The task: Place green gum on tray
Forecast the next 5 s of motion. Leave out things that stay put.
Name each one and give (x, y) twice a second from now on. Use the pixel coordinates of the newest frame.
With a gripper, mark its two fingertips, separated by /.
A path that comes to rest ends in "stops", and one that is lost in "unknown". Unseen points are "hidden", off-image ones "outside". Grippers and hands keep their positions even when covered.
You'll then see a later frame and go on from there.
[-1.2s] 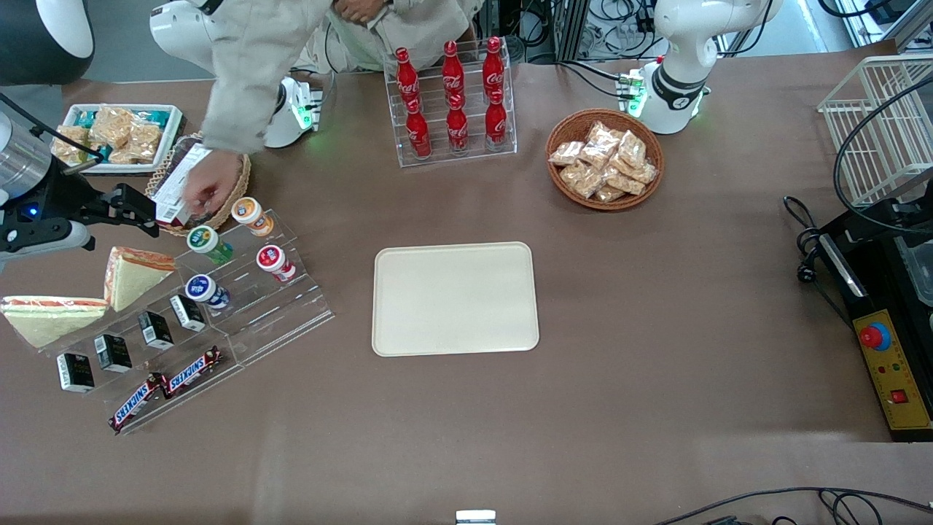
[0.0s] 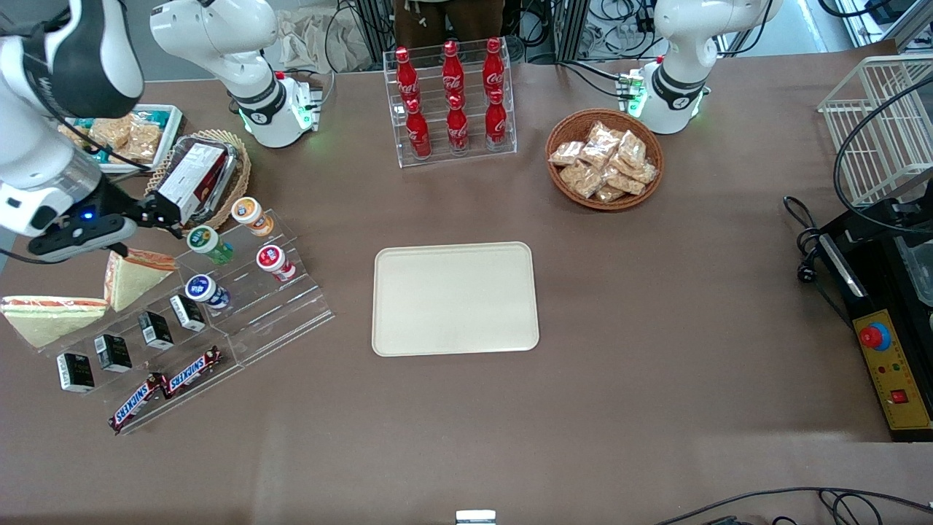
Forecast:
green gum bottle: (208, 244) (208, 244) (208, 244) (208, 244) (197, 242) (184, 227) (225, 201) (339, 213) (397, 250) (399, 264) (399, 267)
gripper: (128, 252)/(178, 235) (151, 253)/(196, 236) (171, 252)/(213, 236) (182, 251)/(221, 236) (191, 250)/(216, 241) (146, 232)/(176, 220) (205, 191)/(240, 184) (334, 211)/(365, 211) (381, 244)/(406, 245) (388, 262)/(411, 264) (379, 262)/(415, 268)

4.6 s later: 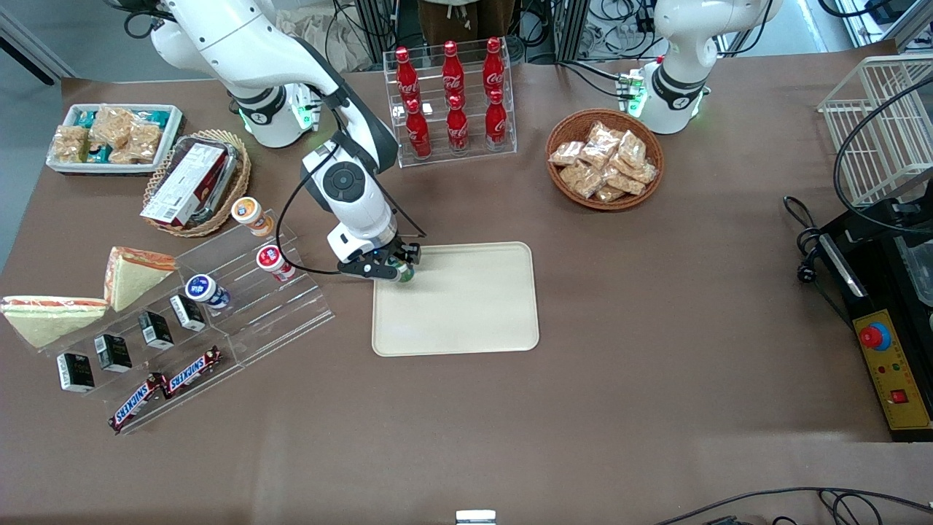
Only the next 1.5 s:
gripper: (385, 262)/(411, 266) (374, 259)/(411, 265) (285, 207)/(338, 214) (110, 237)/(169, 232)

